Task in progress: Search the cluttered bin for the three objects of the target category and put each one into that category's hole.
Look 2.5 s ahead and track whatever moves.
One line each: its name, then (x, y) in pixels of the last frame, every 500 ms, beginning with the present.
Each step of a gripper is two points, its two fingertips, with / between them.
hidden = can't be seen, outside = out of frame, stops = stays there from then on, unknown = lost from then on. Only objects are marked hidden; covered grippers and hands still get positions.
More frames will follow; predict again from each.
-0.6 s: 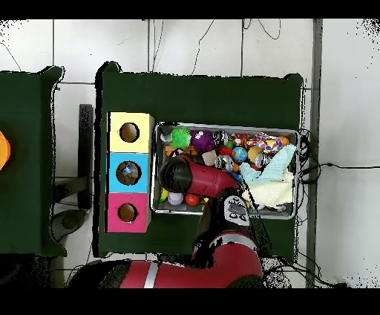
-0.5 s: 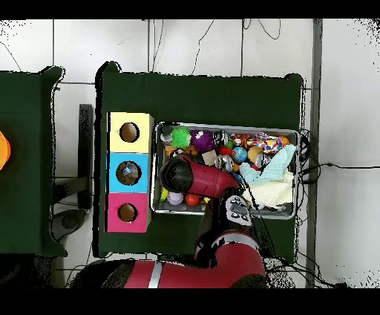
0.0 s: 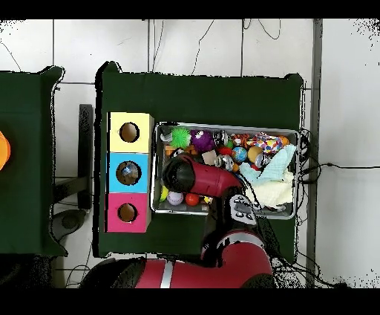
gripper: (184, 152)/(192, 160) (183, 153)/(191, 160) (181, 153)/(189, 160) (179, 156)/(187, 162) (174, 160)/(183, 166) (170, 167)/(179, 172)

